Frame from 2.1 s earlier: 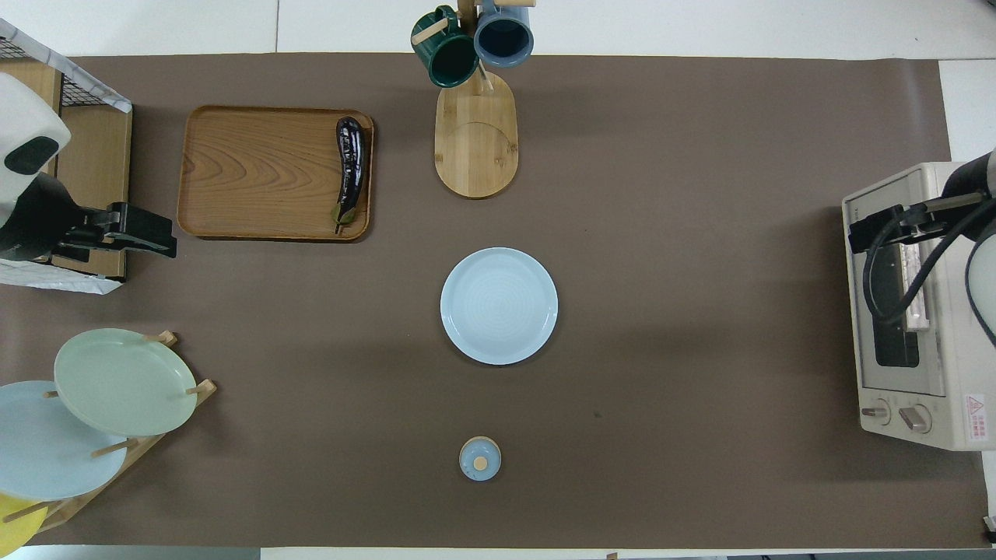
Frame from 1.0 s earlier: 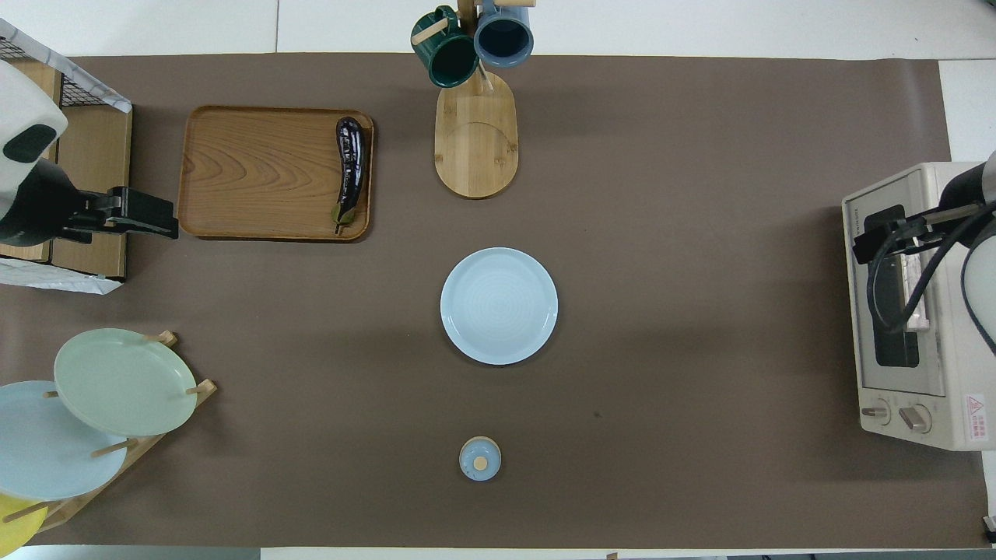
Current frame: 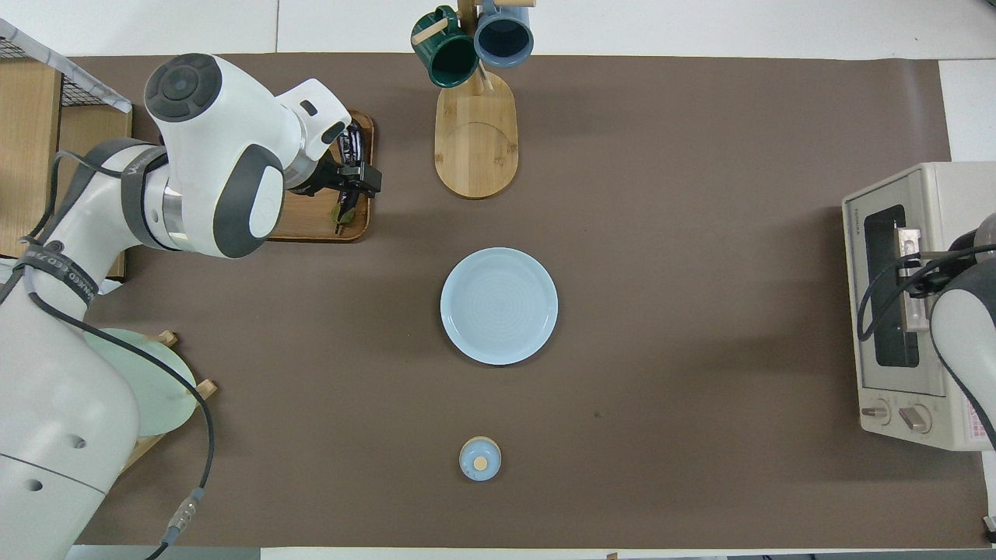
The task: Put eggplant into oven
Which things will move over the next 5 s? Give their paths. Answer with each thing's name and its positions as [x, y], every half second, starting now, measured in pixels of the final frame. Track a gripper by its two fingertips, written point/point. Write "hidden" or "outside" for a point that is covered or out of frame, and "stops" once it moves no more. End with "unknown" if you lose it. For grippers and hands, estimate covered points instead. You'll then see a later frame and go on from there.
purple eggplant: [350, 171] [350, 171] [350, 171] [346, 173] [346, 173] [338, 176] [355, 204] [447, 283] [495, 303] stops
oven door with glass window: [892, 286] [892, 286] [892, 286] [892, 286] [892, 286] [854, 286] [825, 290] [813, 291] stops
robot's left gripper: [368, 186]/[312, 186] [373, 178]/[320, 176] [371, 178]/[319, 175] [355, 174]/[313, 172] [350, 175]/[320, 174] [347, 179]/[328, 178] [342, 195]/[321, 196] [479, 291]/[457, 293] [512, 309]/[492, 310] [512, 308]/[492, 309] [516, 298]/[463, 301]
robot's right gripper: [920, 288]/[919, 288] [929, 286]/[928, 286] [926, 288]/[926, 288] [925, 288]/[924, 288] [894, 288]/[893, 288] [842, 289]/[841, 289] [776, 289]/[775, 289] [761, 291]/[760, 291] [750, 293]/[750, 293] [741, 293]/[741, 293] [707, 278]/[706, 278]

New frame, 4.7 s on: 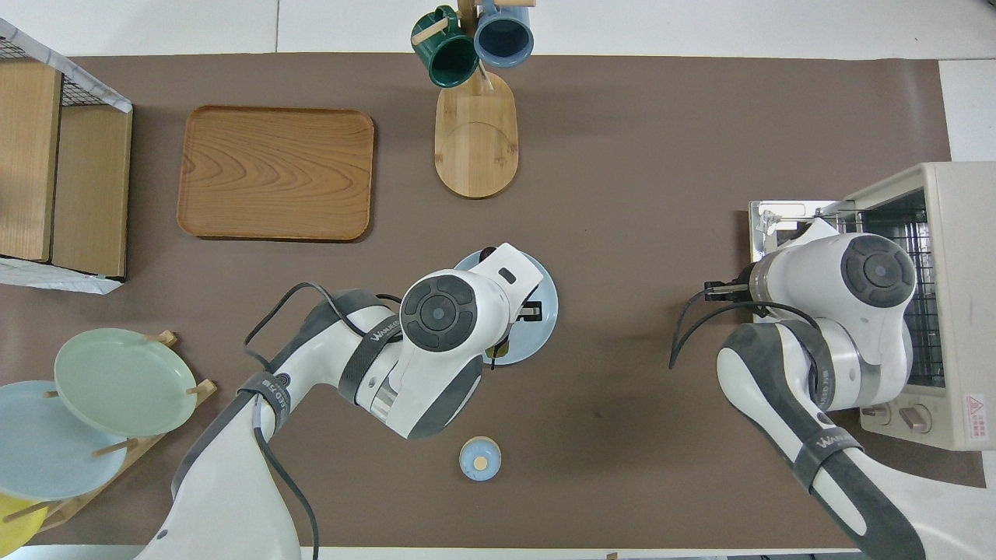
purple eggplant: [498, 306] [498, 306] [498, 306] [498, 306] [498, 306] [498, 306] [498, 306] [498, 306] [503, 306] [534, 298] [579, 283]
light blue plate: [498, 305] [498, 305] [498, 305] [498, 305] [498, 305] [498, 305] [498, 305] [498, 305] [504, 305] [526, 298] [554, 286]
robot's left gripper: [514, 307]/[490, 308] [485, 281]/[427, 286] [265, 229]/[199, 235] [167, 266]/[87, 269] [160, 259]/[74, 259] [180, 263]/[98, 262] stops
robot's right gripper: [725, 292]/[725, 292] [713, 272]/[698, 273] [671, 253]/[611, 264] [538, 265]/[474, 275] [471, 292]/[413, 302] [471, 299]/[430, 306] [470, 304]/[437, 310] [470, 307]/[441, 313] [459, 312]/[453, 313] [473, 308]/[471, 308] [569, 262]/[568, 262]

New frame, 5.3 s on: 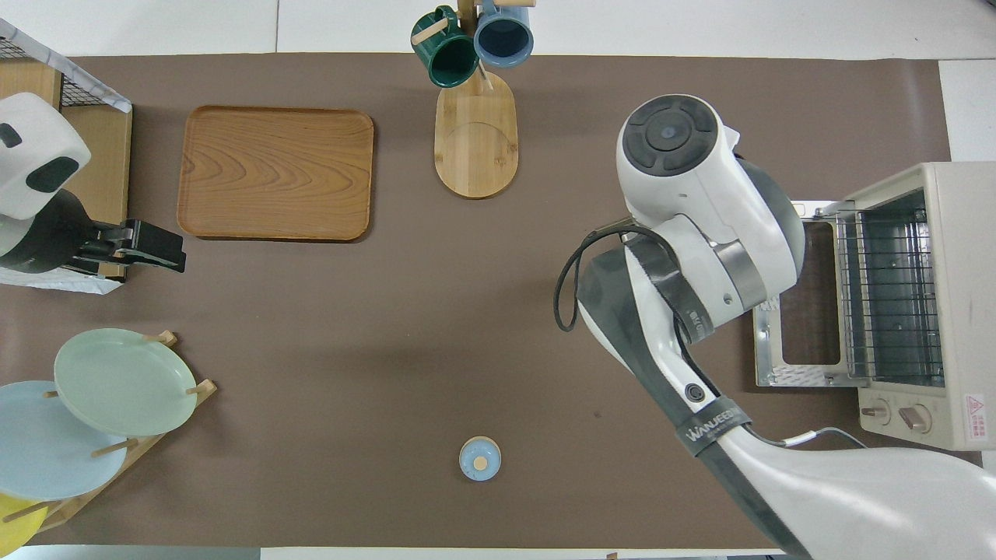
robot's right gripper: [673, 238]/[671, 239] [744, 266]/[742, 267] [806, 296]/[804, 296] [849, 300]/[847, 301] [850, 307]/[837, 310] [841, 294]/[816, 301] [744, 278]/[743, 278] [732, 283]/[731, 284] [735, 291]/[735, 291] [745, 293]/[744, 293] [771, 284]/[771, 284]

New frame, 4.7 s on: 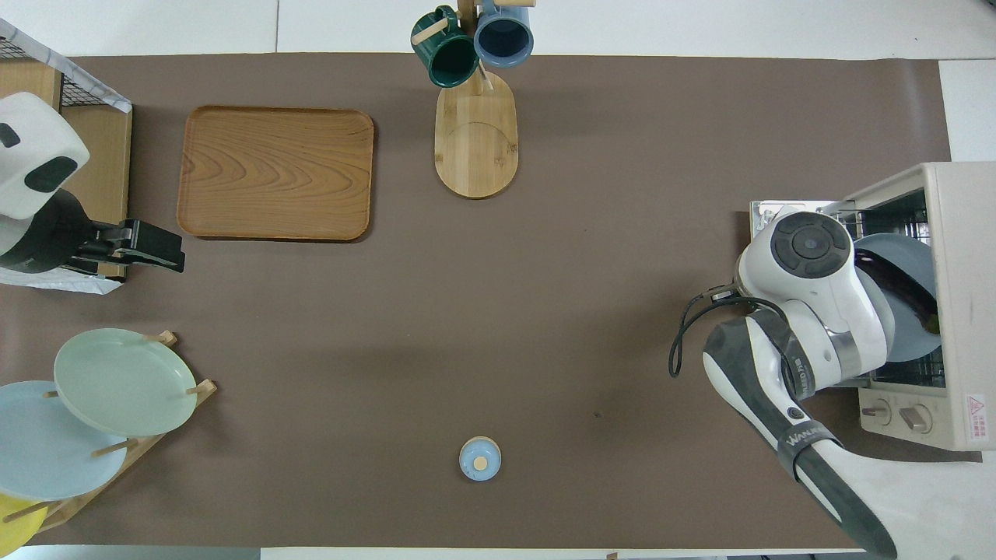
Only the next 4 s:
light blue plate: [893, 297] [906, 296] hidden hidden [934, 296] stops
oven door with glass window: [808, 292] [827, 290] [873, 286] [892, 286] stops
robot's right gripper: [747, 293]/[747, 293] [796, 278]/[796, 278] [882, 271]/[881, 271] [917, 275]/[917, 275] [872, 259]/[862, 262] [890, 259]/[833, 269] [912, 257]/[839, 269] [926, 256]/[850, 267] [971, 272]/[889, 281]

